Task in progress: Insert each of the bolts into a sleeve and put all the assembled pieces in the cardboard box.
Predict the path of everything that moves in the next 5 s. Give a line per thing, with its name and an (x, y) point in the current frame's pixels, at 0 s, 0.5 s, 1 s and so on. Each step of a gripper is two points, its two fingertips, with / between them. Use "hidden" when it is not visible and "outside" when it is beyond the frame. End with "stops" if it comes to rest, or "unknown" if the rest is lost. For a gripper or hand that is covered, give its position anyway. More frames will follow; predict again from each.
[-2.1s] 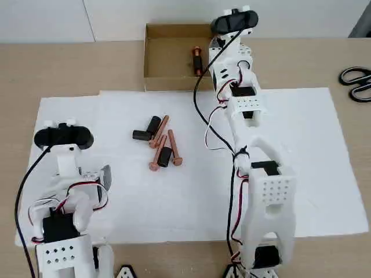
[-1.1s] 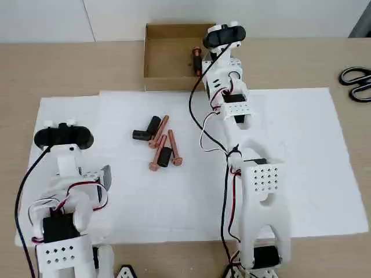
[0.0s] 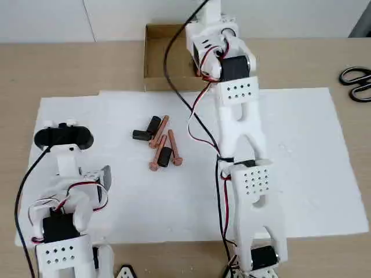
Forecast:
left gripper: (79, 168)/(107, 166) (79, 169)/(108, 168) (59, 178)/(85, 172) (26, 193)/(48, 181) (23, 197)/(45, 185) (23, 197)/(45, 185) (23, 197)/(45, 185) (23, 197)/(45, 185) (24, 195)/(47, 184) (29, 192)/(52, 181) (33, 188)/(57, 178)
right gripper: (194, 45)/(212, 41) (176, 70)/(193, 66) (152, 98)/(167, 90) (142, 118)/(153, 108) (137, 131)/(147, 119) (136, 139)/(144, 126) (137, 140)/(144, 127) (138, 141)/(144, 129) (145, 136)/(150, 126) (161, 124)/(167, 115) (177, 112)/(183, 104)

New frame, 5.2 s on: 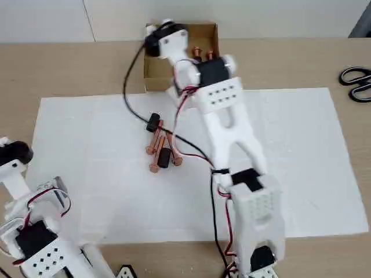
black sleeve: hidden (235, 137) (234, 145) (230, 158) (227, 159) (224, 160) (229, 158) (240, 149) (246, 147) (249, 152) (250, 153)
left gripper: (35, 186)/(59, 177) (51, 177)/(77, 171) (56, 174)/(82, 169) (56, 174)/(82, 169) (56, 174)/(82, 169) (56, 174)/(82, 169) (56, 174)/(82, 169) (49, 165)/(76, 159) (92, 141)/(119, 140) (128, 138)/(149, 142) (139, 138)/(155, 142)
right gripper: (183, 107)/(190, 99) (225, 129)/(234, 122) (229, 147)/(239, 141) (223, 155)/(236, 151) (220, 160)/(235, 156) (217, 160)/(232, 156) (223, 158)/(234, 155) (234, 149)/(245, 147) (241, 147)/(252, 145) (244, 152)/(255, 150) (244, 153)/(255, 151)

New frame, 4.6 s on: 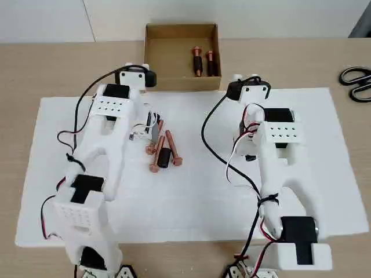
copper bolt: (155, 137) (154, 137) (153, 137) (154, 135) (152, 126) (137, 136) (127, 149) stops
black sleeve: (250, 153) (250, 153) (250, 152) (250, 152) (250, 152) (249, 155) (249, 157) (248, 157) (245, 157) stops
black sleeve: (153, 122) hidden hidden hidden hidden (134, 118) stops
left gripper: (134, 138)/(154, 143) (141, 137)/(156, 141) (147, 136)/(157, 139) (150, 133)/(158, 136) (147, 125)/(154, 130) (130, 134)/(132, 141) (120, 146)/(120, 153) (119, 143)/(120, 151) (115, 120)/(119, 132) (107, 102)/(121, 103) (102, 118)/(119, 109)
right gripper: (244, 153)/(255, 151) (244, 153)/(255, 151) (244, 152)/(255, 151) (244, 152)/(255, 151) (244, 152)/(255, 151) (244, 155)/(255, 153) (243, 157)/(254, 155) (242, 157)/(253, 155) (239, 157)/(250, 155) stops

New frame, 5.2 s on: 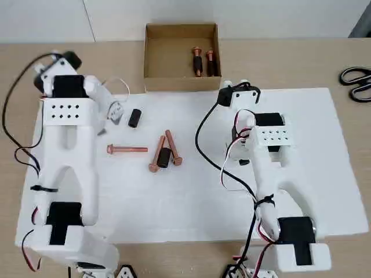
copper bolt: (127, 149) (127, 149) (127, 152) (128, 155) (124, 155) (118, 155) (115, 155) (115, 154) (116, 153) (115, 144) (110, 125)
left gripper: (101, 133)/(117, 123) (108, 151)/(119, 138) (112, 154)/(121, 143) (117, 156)/(123, 148) (115, 152)/(123, 147) (113, 148)/(122, 148) (112, 148)/(121, 150) (112, 146)/(121, 149) (113, 144)/(121, 146) (112, 135)/(120, 137) (107, 117)/(115, 119)

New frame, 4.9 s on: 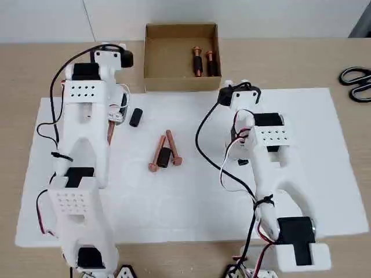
copper bolt: (112, 127) (100, 117) (102, 139) (125, 143) (133, 125) (145, 129) (156, 132) (165, 134) (170, 138) (174, 142) (174, 147)
black sleeve: (243, 157) hidden (249, 134) hidden (202, 145) (190, 153) (183, 158) (181, 160) (181, 161) (181, 162) hidden
left gripper: (109, 120)/(117, 122) (98, 106)/(106, 107) (99, 123)/(108, 124) (120, 123)/(130, 124) (129, 112)/(140, 113) (141, 116)/(152, 118) (152, 119)/(163, 121) (159, 121)/(171, 124) (165, 125)/(177, 128) (168, 130)/(180, 133) (168, 137)/(180, 140)
right gripper: (237, 157)/(248, 155) (245, 147)/(257, 145) (243, 136)/(255, 133) (215, 138)/(227, 133) (194, 145)/(208, 138) (183, 153)/(196, 146) (176, 158)/(189, 151) (174, 160)/(187, 152) stops

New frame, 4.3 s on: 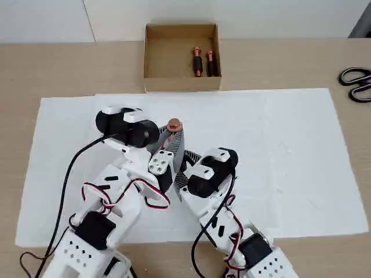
copper bolt: (173, 140) (174, 145) (174, 151) (175, 156) (176, 158) (177, 161) (193, 159) (220, 151) (217, 109) hidden hidden
black sleeve: (181, 162) hidden hidden hidden (180, 162) (179, 162) (194, 157) (220, 149) (217, 111) hidden hidden
left gripper: (168, 127)/(180, 131) (168, 134)/(180, 137) (168, 141)/(180, 144) (169, 147)/(180, 150) (163, 146)/(181, 152) (146, 138)/(170, 145) (112, 141)/(138, 145) (71, 155)/(96, 155) (73, 159)/(97, 159) (75, 163)/(99, 162) (75, 163)/(99, 163)
right gripper: (174, 161)/(187, 153) (174, 161)/(186, 153) (173, 162)/(186, 154) (173, 162)/(185, 154) (173, 162)/(185, 154) (172, 162)/(185, 153) (187, 157)/(201, 150) (213, 148)/(226, 143) (209, 109)/(223, 104) (186, 38)/(198, 34) (183, 45)/(194, 42)

